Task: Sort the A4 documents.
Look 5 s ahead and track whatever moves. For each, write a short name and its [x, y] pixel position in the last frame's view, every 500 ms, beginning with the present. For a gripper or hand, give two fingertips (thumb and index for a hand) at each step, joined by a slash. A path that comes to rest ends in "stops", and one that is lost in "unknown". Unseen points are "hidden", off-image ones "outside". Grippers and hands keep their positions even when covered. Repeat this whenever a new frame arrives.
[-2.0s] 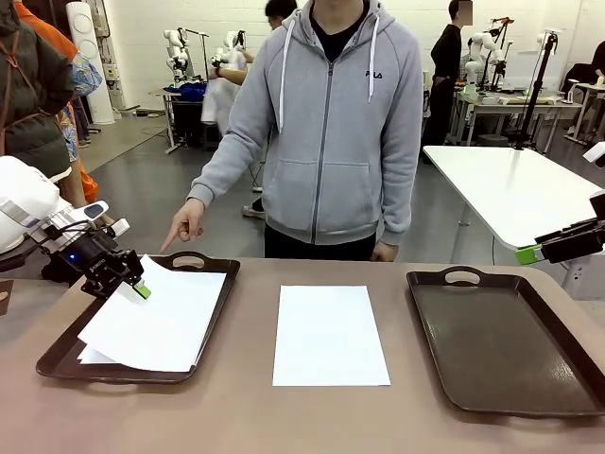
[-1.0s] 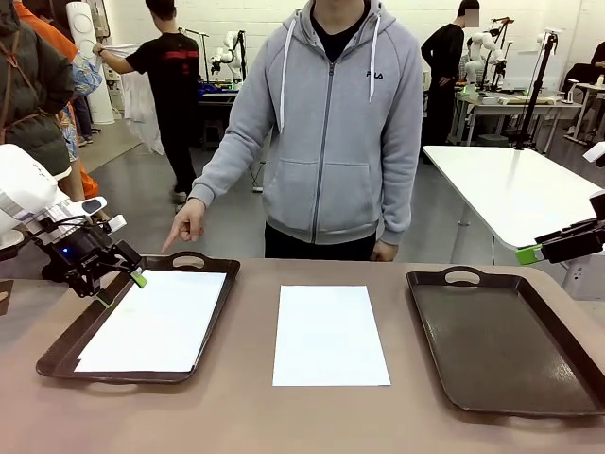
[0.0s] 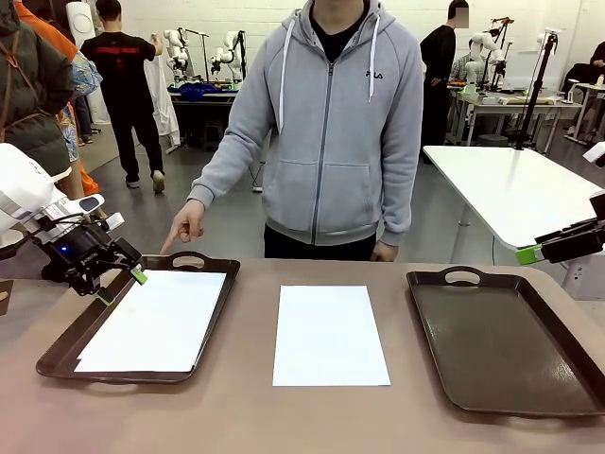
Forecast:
white A4 sheet: [328, 335] [328, 335] [328, 335] [328, 335] [328, 335] [328, 335] [330, 333] [332, 331] [335, 305] [334, 259] [321, 240]
hand on the left: [193, 238]/[161, 253] [253, 224]/[247, 229] [291, 234]/[285, 238] [291, 250]/[285, 255] [289, 246]/[282, 253] [286, 242]/[280, 251] [288, 252]/[280, 260] [292, 272]/[282, 278] [296, 269]/[283, 272] [298, 239]/[283, 240] [294, 223]/[278, 224]
hand on the right: [372, 258]/[380, 262] [370, 258]/[377, 262] [367, 257]/[374, 261] [373, 258]/[380, 262] [370, 255]/[378, 258] [366, 252]/[375, 254] [364, 258]/[372, 262] [364, 270]/[369, 278] [363, 267]/[372, 280] [363, 241]/[379, 253] [358, 226]/[372, 230]
robot's left gripper: [143, 283]/[113, 301] [143, 283]/[113, 301] [161, 269]/[131, 281] [157, 201]/[132, 207] [149, 195]/[133, 192] [142, 196]/[128, 190] [140, 201]/[128, 197] stops

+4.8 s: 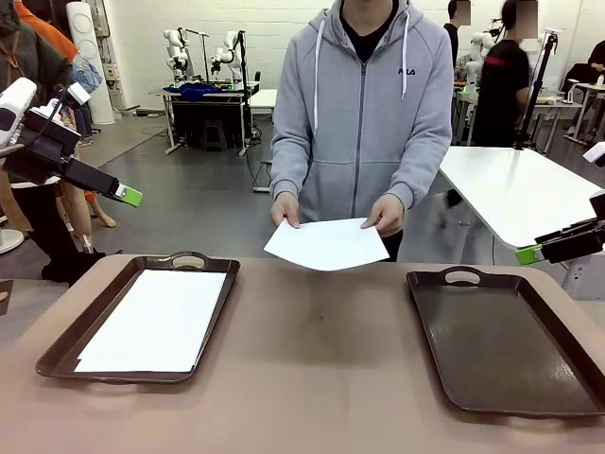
white A4 sheet: [328, 243] [313, 237] [310, 236] [309, 230] [312, 232] [315, 234] [316, 231] [314, 224] stops
hand on the left: [298, 227]/[282, 228] [289, 220]/[273, 221] [272, 226]/[253, 228] [220, 239]/[194, 244] [207, 244]/[179, 253] [193, 248]/[164, 261] [193, 245]/[162, 261] [197, 240]/[165, 257] stops
hand on the right: [362, 226]/[377, 230] [354, 226]/[367, 231] [351, 225]/[365, 228] [347, 220]/[362, 222] [349, 221]/[364, 223] [350, 222]/[365, 224] [353, 219]/[368, 222] stops
robot's left gripper: [140, 201]/[127, 197] [140, 201]/[127, 197] [140, 201]/[127, 197] [140, 201]/[127, 197] [140, 201]/[127, 197] [140, 201]/[127, 197] [140, 201]/[127, 197] [174, 201]/[164, 209] [215, 213]/[208, 242] [242, 204]/[238, 241] [266, 205]/[263, 245]

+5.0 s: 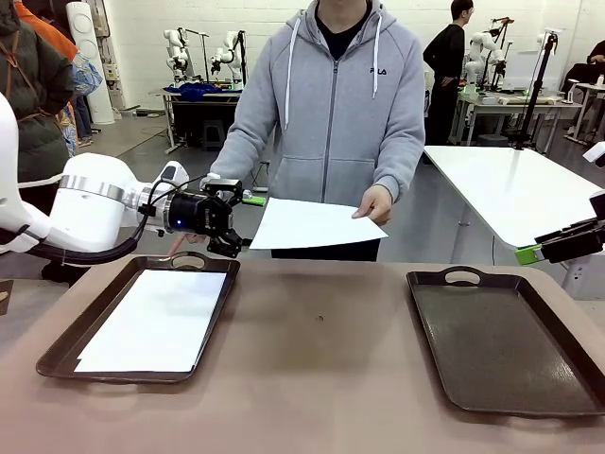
white A4 sheet: [312, 222] [310, 222] [310, 224] [310, 226] [311, 229] [311, 231] [309, 248] [306, 253] [299, 258] [288, 267] [263, 271]
hand on the right: [353, 217]/[368, 219] [352, 217]/[367, 219] [352, 218]/[367, 219] [351, 218]/[366, 220] [351, 218]/[366, 220] [351, 218]/[366, 220] [356, 215]/[364, 223] [358, 218]/[362, 225] [361, 223]/[364, 229] [376, 239]/[381, 242] [381, 252]/[388, 255]
robot's left gripper: [266, 205]/[263, 245] [277, 206]/[274, 245] [281, 209]/[276, 247] [283, 207]/[282, 230] [286, 221]/[286, 223] [285, 221]/[285, 221] [285, 222]/[285, 222] [285, 222]/[285, 222] [285, 222]/[285, 222] [285, 224]/[285, 224] [263, 232]/[263, 232]

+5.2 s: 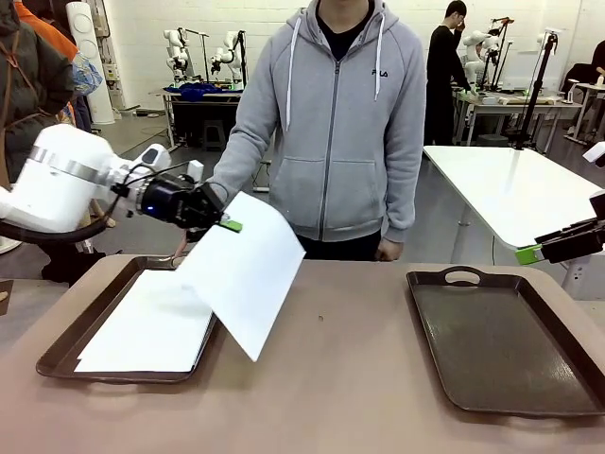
white A4 sheet: [245, 269] [196, 283] [176, 288] [169, 299] [161, 309] [156, 314] [155, 316] [153, 318] stops
hand on the left: [203, 238]/[173, 258] [202, 234]/[172, 253] [202, 234]/[171, 253] [200, 236]/[170, 253] [199, 237]/[169, 253] [207, 238]/[180, 252] [229, 239]/[210, 249] [251, 240]/[239, 246] [265, 242]/[258, 246] [267, 245]/[261, 249] [268, 247]/[262, 250]
robot's left gripper: [240, 232]/[240, 232] [187, 242]/[187, 242] [179, 253]/[178, 253] [155, 271]/[154, 272] [151, 290]/[151, 290] [140, 289]/[140, 289] [138, 292]/[138, 293] [143, 291]/[127, 300] [143, 282]/[116, 297] stops

